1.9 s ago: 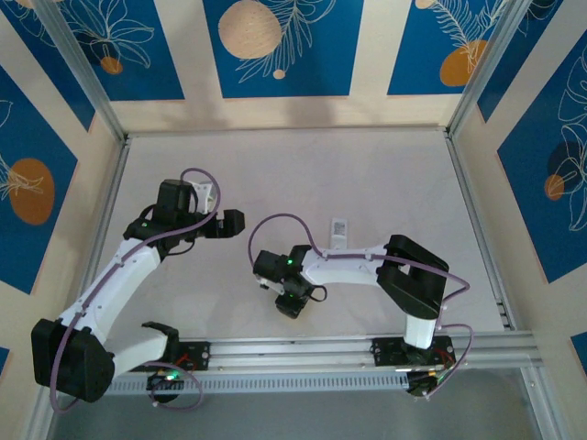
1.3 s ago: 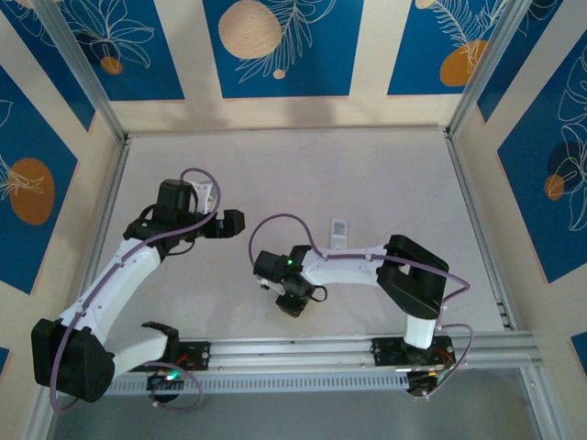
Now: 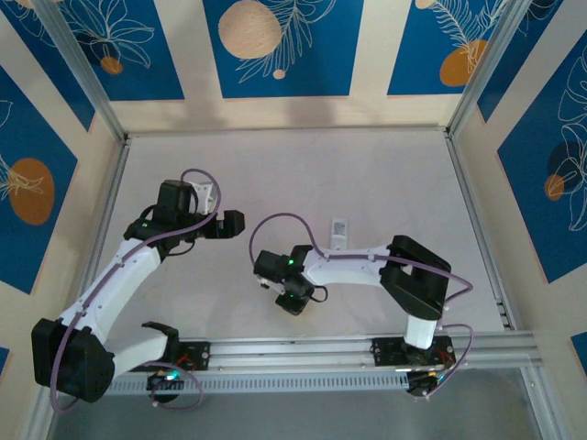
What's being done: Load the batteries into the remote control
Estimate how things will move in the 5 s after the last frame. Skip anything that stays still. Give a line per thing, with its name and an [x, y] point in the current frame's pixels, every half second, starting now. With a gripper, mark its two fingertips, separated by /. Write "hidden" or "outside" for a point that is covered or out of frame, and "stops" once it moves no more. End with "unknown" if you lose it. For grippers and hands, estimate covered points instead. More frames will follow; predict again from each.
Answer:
white battery cover: [301, 309] hidden hidden [336, 259] stops
robot's right gripper: [294, 306]/[299, 298] [336, 255]/[345, 253] [341, 261]/[351, 261] [336, 261]/[346, 261] [333, 260]/[345, 260] [334, 259]/[343, 259] [332, 258]/[340, 259] [331, 258]/[339, 259] [340, 250]/[340, 250] [339, 255]/[340, 255] [338, 256]/[338, 256]

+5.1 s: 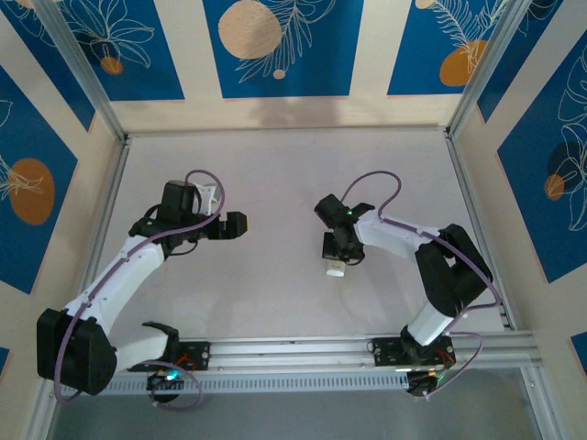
white remote control: [338, 247] [338, 247] [338, 247] [338, 247] [338, 247] [338, 247] [325, 239] [307, 236] [278, 231] [239, 226] [241, 228]
white battery cover: [338, 258] [337, 260] [337, 262] [337, 262] [337, 262] [337, 262] [325, 256] [307, 255] [279, 249] [236, 242] hidden
robot's left gripper: [218, 224]/[245, 223] [219, 224]/[245, 223] [219, 226]/[246, 225] [219, 226]/[246, 225] [219, 226]/[246, 225] [219, 227]/[246, 226] [220, 228]/[246, 226] [266, 231]/[287, 225] [287, 223]/[288, 223] [237, 211]/[242, 212] [241, 215]/[249, 219]
robot's right gripper: [337, 257]/[338, 257] [336, 256]/[336, 256] [338, 249]/[338, 249] [337, 246]/[338, 246] [340, 248]/[341, 248] [328, 243]/[355, 246] [330, 252]/[344, 254] [295, 244]/[307, 244] [281, 247]/[296, 246] [326, 226]/[349, 231] [349, 230]/[372, 240]

